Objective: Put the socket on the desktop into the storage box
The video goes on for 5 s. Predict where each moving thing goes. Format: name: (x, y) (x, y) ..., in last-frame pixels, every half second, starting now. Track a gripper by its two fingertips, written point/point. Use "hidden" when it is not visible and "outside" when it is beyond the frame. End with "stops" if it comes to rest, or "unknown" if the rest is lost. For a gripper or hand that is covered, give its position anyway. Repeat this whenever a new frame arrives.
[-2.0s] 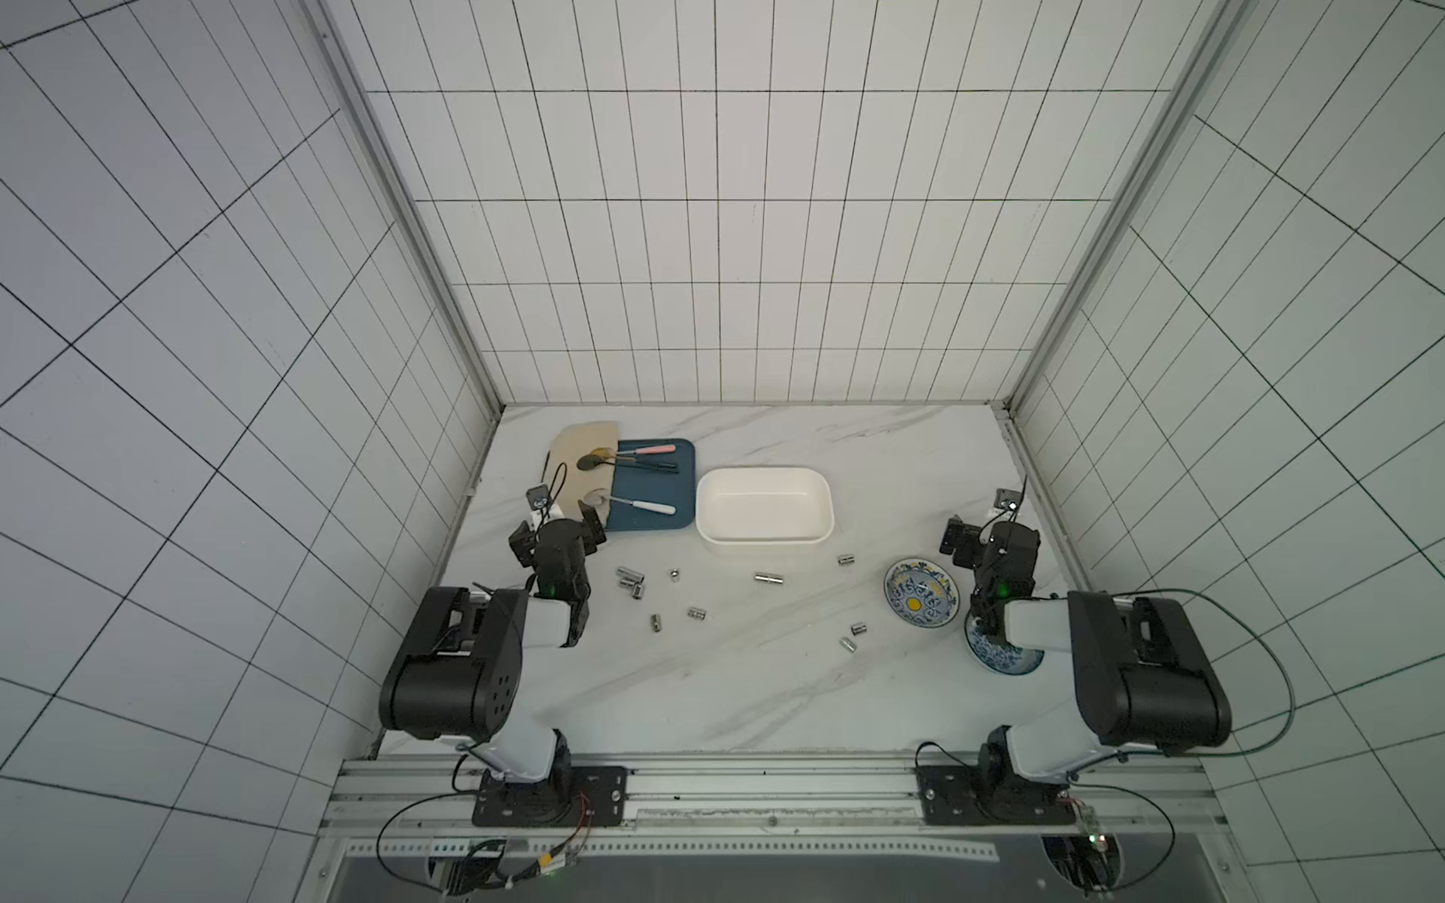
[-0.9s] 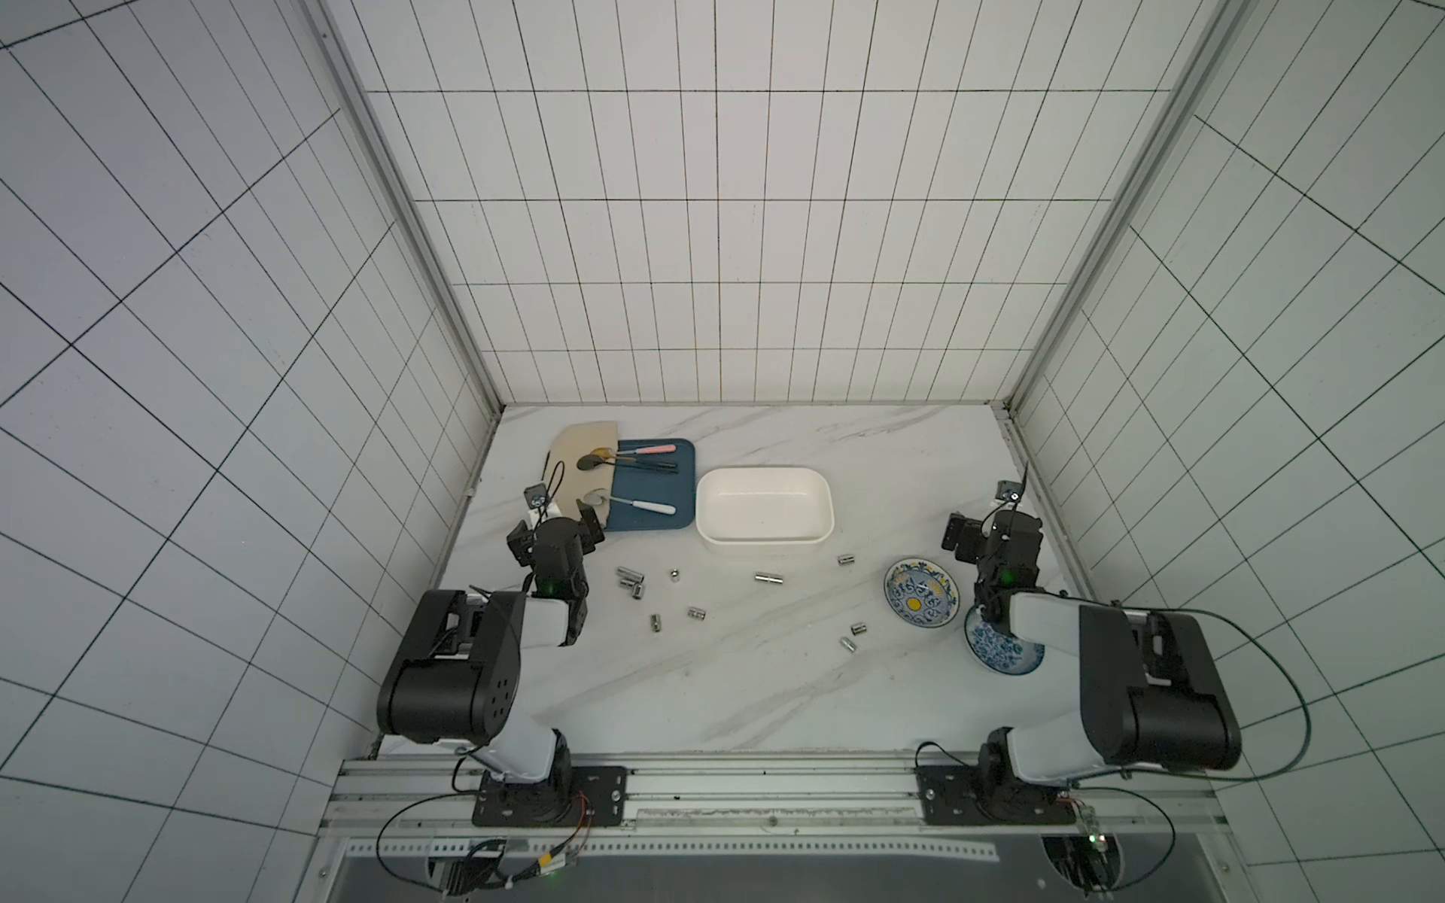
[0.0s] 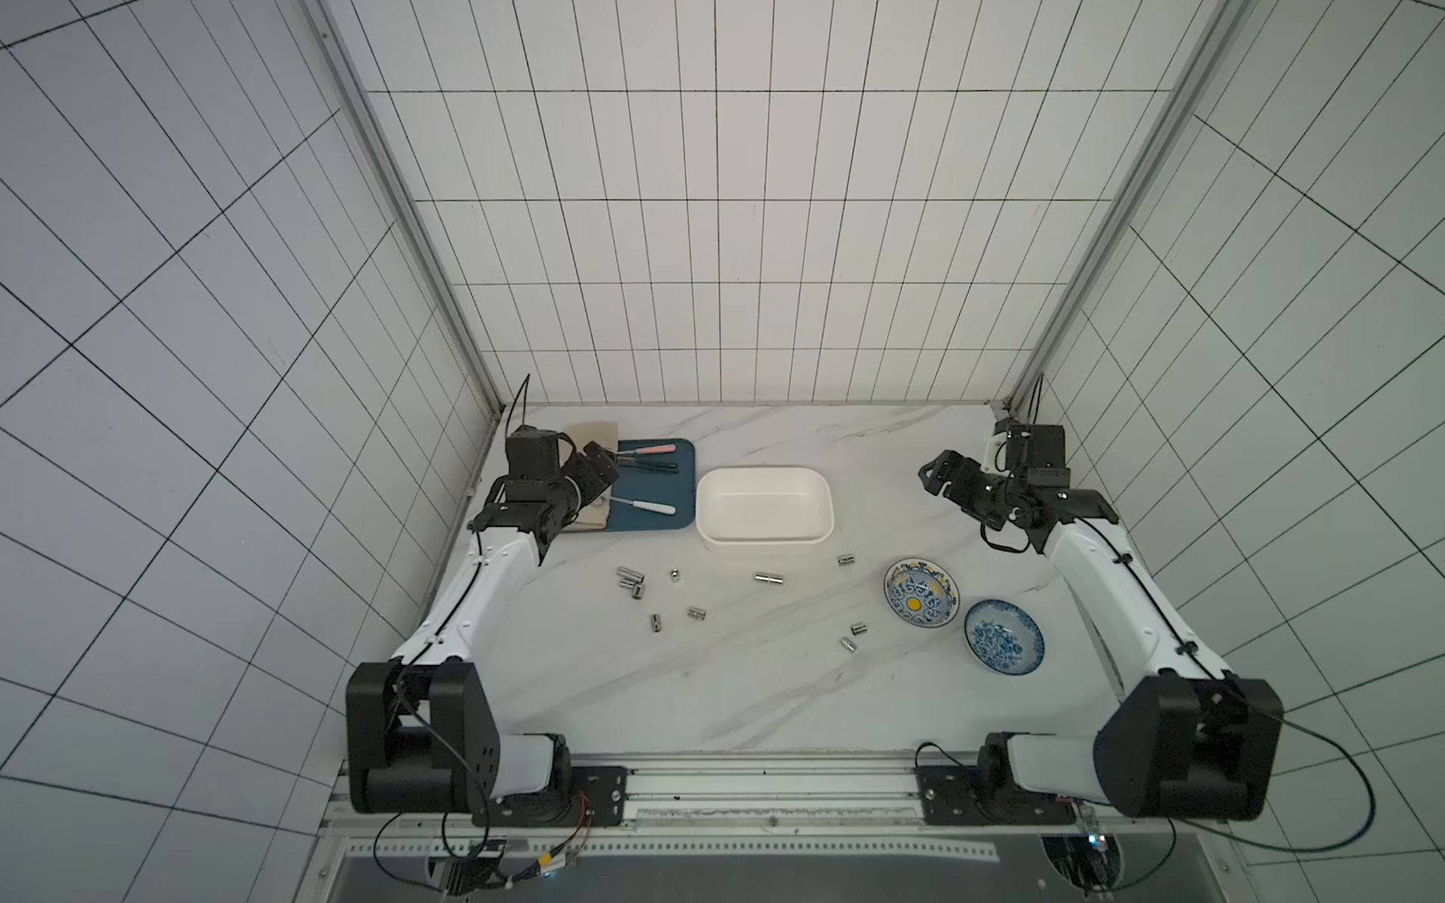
short silver socket: (844, 560) (844, 560) (844, 560) (844, 560) (844, 560) (844, 560) (845, 559) (847, 558) hidden hidden (802, 521)
robot's left gripper: (576, 492)/(612, 458) (645, 539)/(685, 518) (654, 547)/(694, 526) (655, 551)/(694, 530) (655, 558)/(694, 536) (655, 561)/(694, 538) (655, 562)/(694, 540) (655, 563)/(694, 540) (650, 564)/(690, 542) (630, 562)/(669, 537) (625, 567)/(664, 541)
robot's right gripper: (921, 472)/(962, 496) (868, 521)/(904, 530) (842, 549)/(874, 550) (839, 554)/(867, 554) (832, 555)/(859, 555) (832, 556)/(855, 556) (837, 562)/(854, 561) (847, 550)/(863, 549) (838, 507)/(854, 507) (805, 508)/(821, 507) (796, 517)/(811, 515)

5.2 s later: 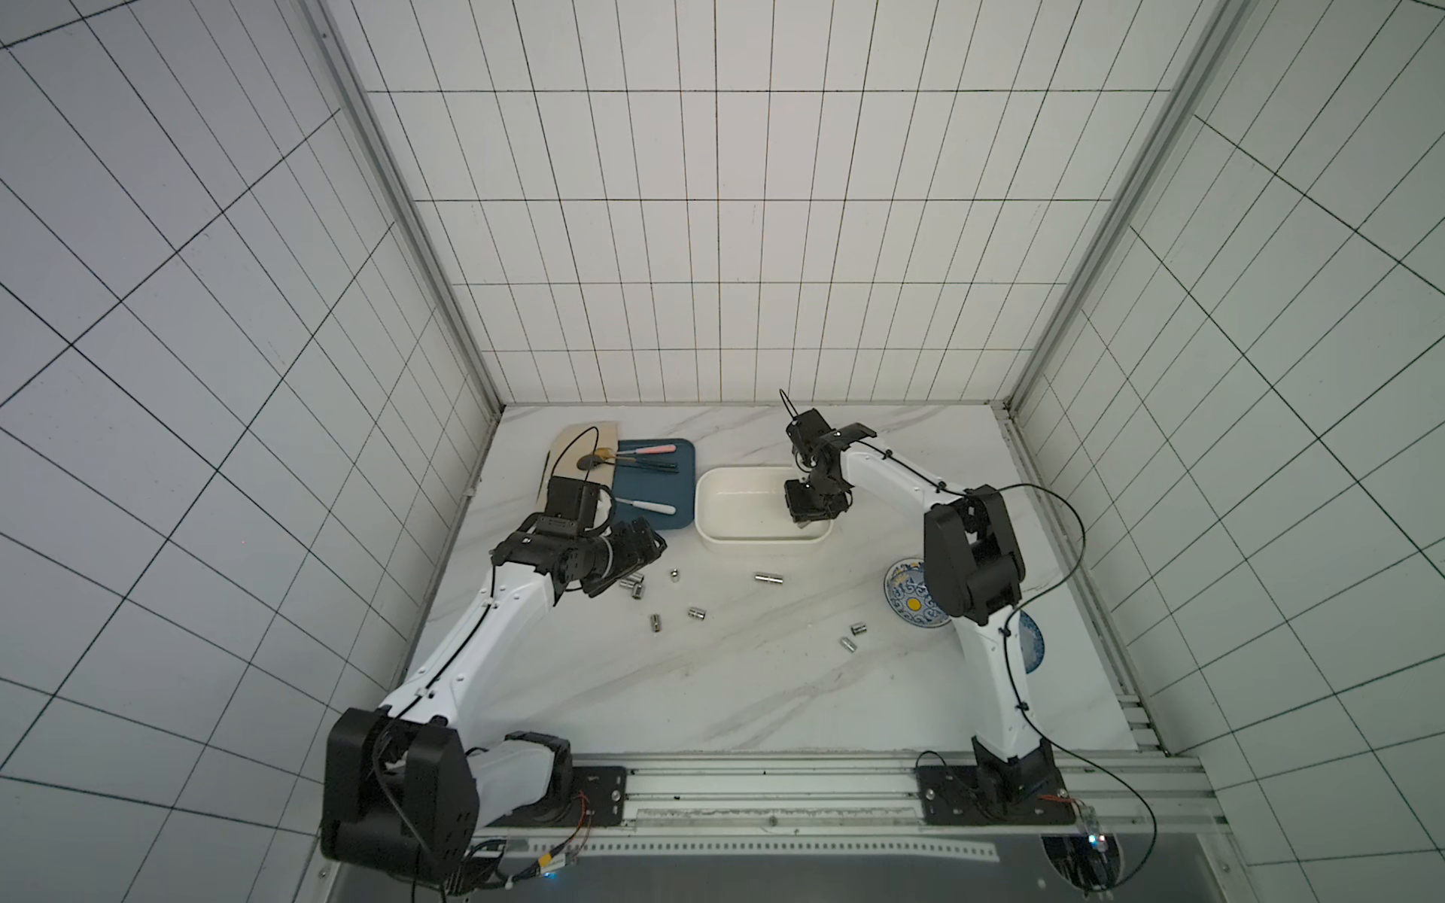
robot's left gripper: (623, 570)/(663, 544) (623, 573)/(663, 548) (624, 573)/(663, 549) (621, 574)/(660, 551) (652, 578)/(693, 561) (697, 598)/(740, 591) (698, 606)/(741, 600) (699, 606)/(741, 600) (699, 607)/(741, 601) (698, 610)/(740, 603) (677, 590)/(718, 578)
robot's right gripper: (794, 519)/(811, 517) (792, 518)/(812, 516) (789, 502)/(816, 500) (800, 499)/(830, 497) (828, 529)/(861, 527) (834, 594)/(865, 590) (848, 623)/(877, 620) (849, 631)/(876, 628) (849, 631)/(871, 628) (854, 631)/(868, 630) (847, 599)/(861, 597)

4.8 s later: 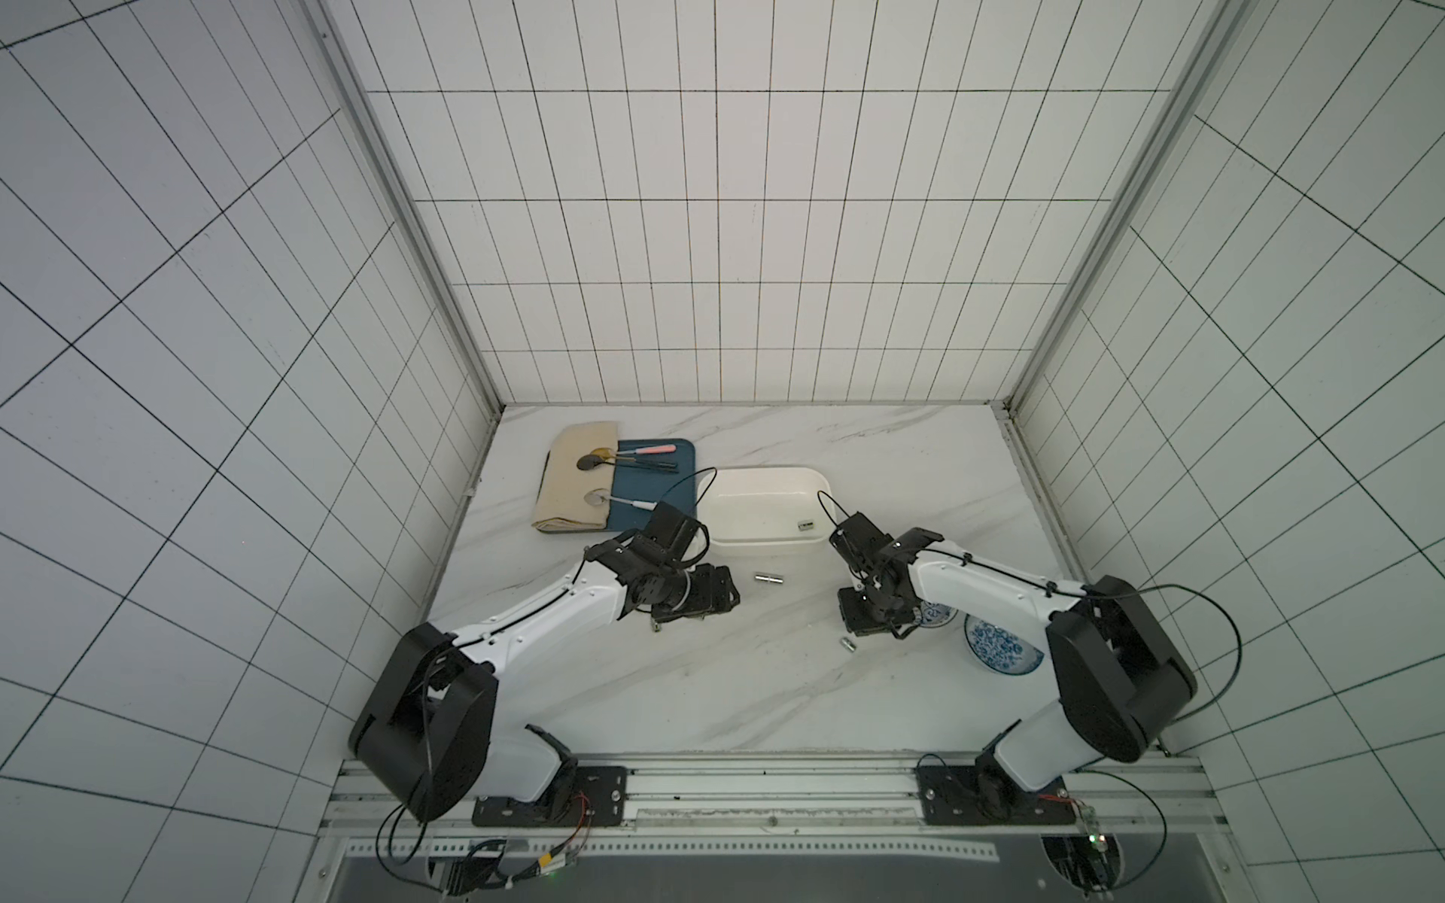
robot's left gripper: (695, 606)/(737, 599) (652, 575)/(692, 558) (645, 580)/(684, 561) (644, 576)/(682, 555) (647, 577)/(684, 556) (648, 577)/(685, 557) (648, 577)/(685, 557) (639, 583)/(677, 562) (622, 584)/(662, 561) (607, 584)/(649, 562) (603, 579)/(639, 561)
robot's right gripper: (856, 628)/(870, 626) (832, 557)/(845, 555) (813, 514)/(826, 512) (806, 504)/(819, 503) (802, 505)/(815, 503) (796, 507)/(812, 506) (794, 506)/(814, 504) (795, 491)/(817, 489) (786, 530)/(811, 526) (763, 569)/(787, 560) (765, 578)/(788, 569)

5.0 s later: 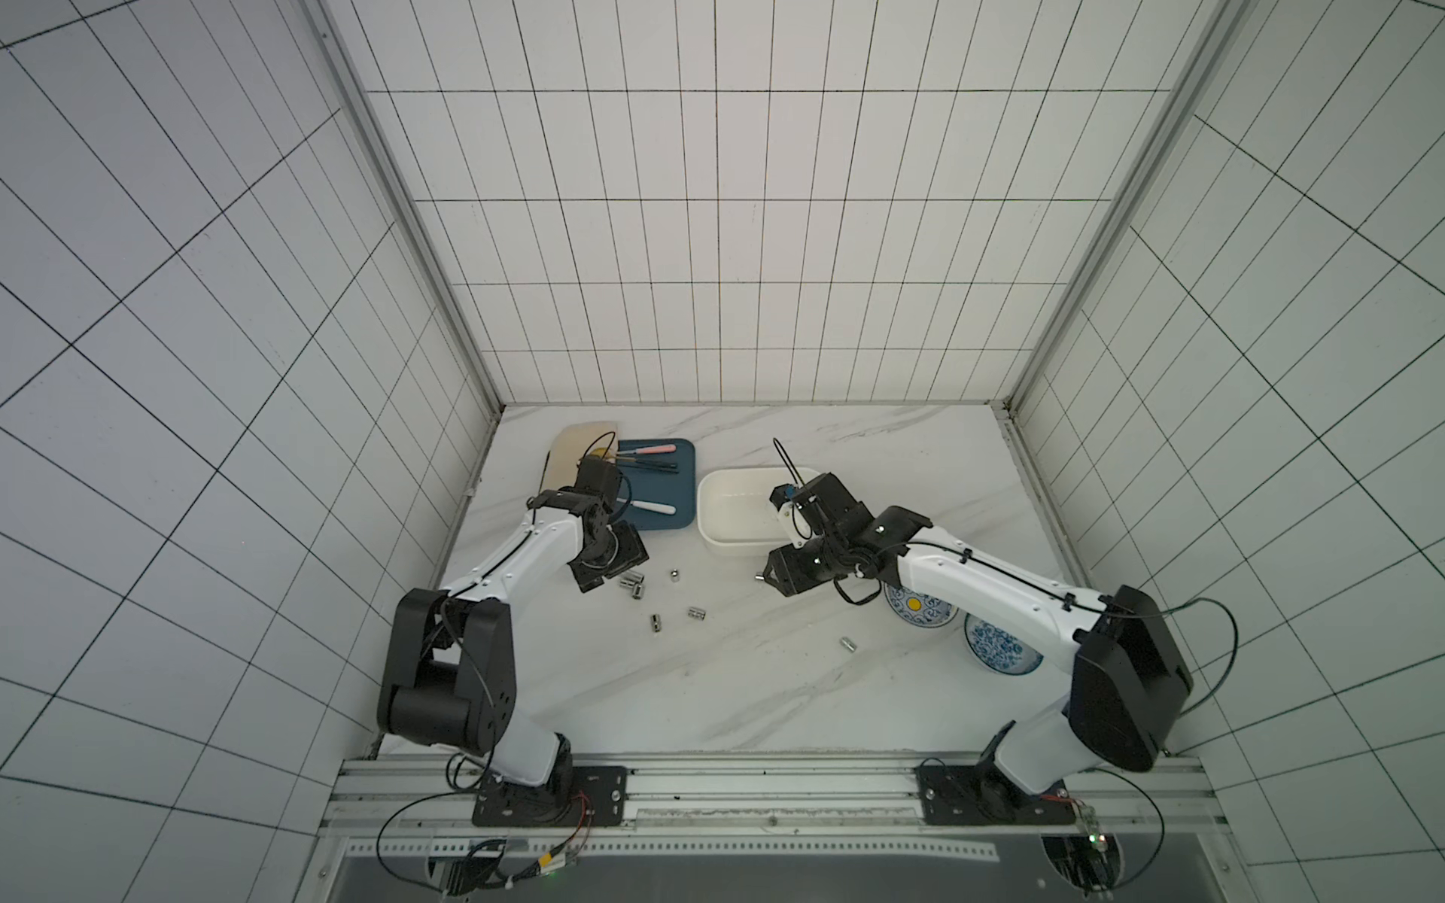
long silver socket: (630, 576) (630, 576) (630, 576) (632, 574) (637, 569) (637, 569) (639, 563) (658, 533) (695, 507) (727, 500) (728, 510)
robot's left gripper: (603, 579)/(639, 561) (613, 578)/(643, 561) (617, 576)/(643, 561) (623, 574)/(644, 561) (628, 568)/(642, 560) (631, 565)/(639, 561) (632, 562)/(639, 558) (641, 530)/(648, 526) (691, 491)/(698, 487) (726, 492)/(733, 489) (726, 507)/(734, 504)
robot's right gripper: (765, 578)/(788, 569) (769, 579)/(793, 569) (771, 577)/(794, 568) (773, 580)/(798, 570) (777, 579)/(801, 570) (780, 580)/(804, 572) (780, 578)/(805, 570) (777, 581)/(802, 571) (779, 573)/(803, 563) (789, 563)/(814, 555) (795, 568)/(820, 560)

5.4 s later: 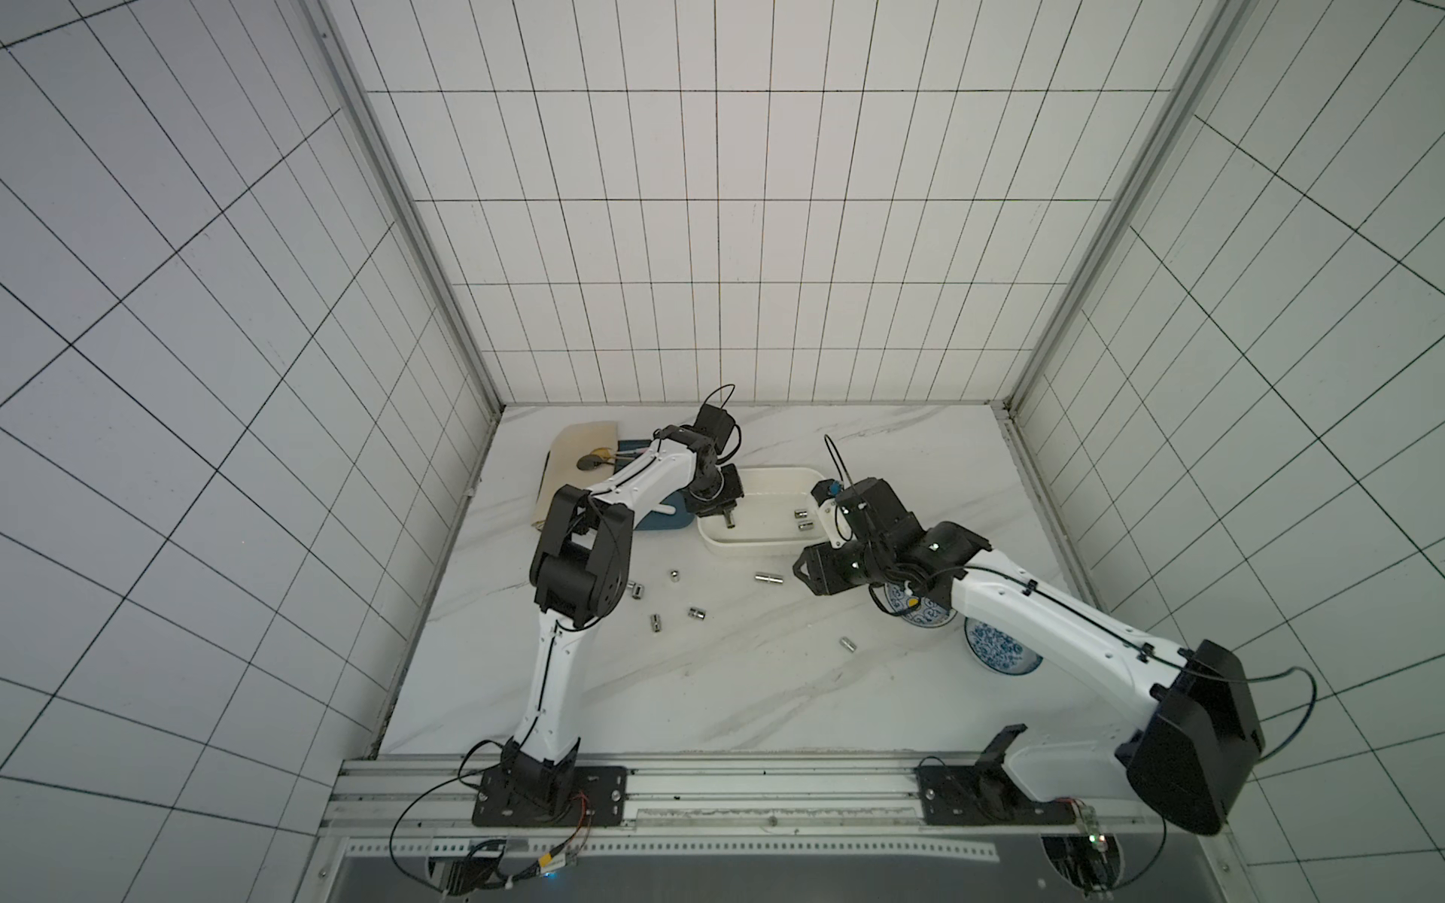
robot's left gripper: (725, 510)/(733, 508) (723, 512)/(737, 507) (718, 502)/(739, 495) (713, 514)/(741, 506) (711, 550)/(739, 543) (709, 579)/(736, 574) (709, 608)/(735, 602) (709, 607)/(736, 601) (709, 609)/(735, 602) (707, 609)/(733, 602) (678, 591)/(704, 579)
robot's right gripper: (795, 570)/(821, 563) (799, 569)/(827, 562) (806, 571)/(835, 564) (811, 575)/(842, 568) (836, 601)/(868, 597) (851, 629)/(881, 625) (848, 643)/(876, 639) (842, 647)/(865, 644) (843, 649)/(857, 647) (844, 647)/(853, 646) (823, 580)/(832, 579)

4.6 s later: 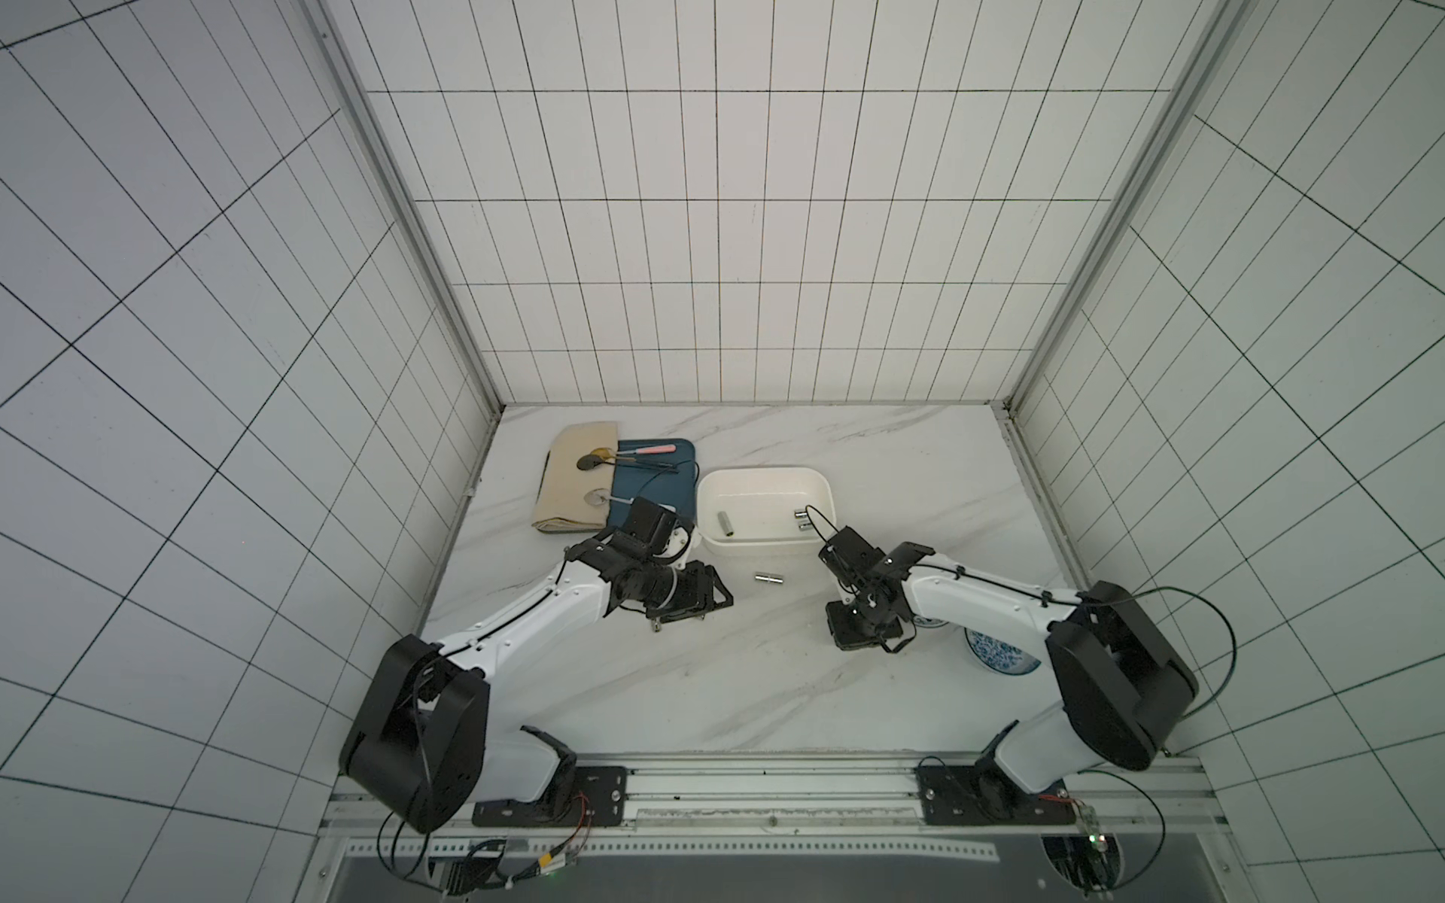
robot's left gripper: (705, 608)/(732, 601) (665, 584)/(692, 571) (645, 575)/(671, 559) (639, 572)/(665, 555) (638, 575)/(664, 558) (638, 581)/(663, 563) (637, 582)/(663, 564) (637, 582)/(663, 563) (638, 584)/(664, 566) (642, 586)/(668, 568) (662, 591)/(689, 576)
robot's right gripper: (842, 642)/(851, 641) (821, 563)/(830, 562) (801, 513)/(810, 513) (798, 497)/(806, 497) (795, 504)/(804, 504) (795, 509)/(805, 509) (792, 509)/(806, 509) (790, 492)/(807, 492) (793, 500)/(817, 499) (779, 533)/(803, 528) (766, 560)/(788, 552)

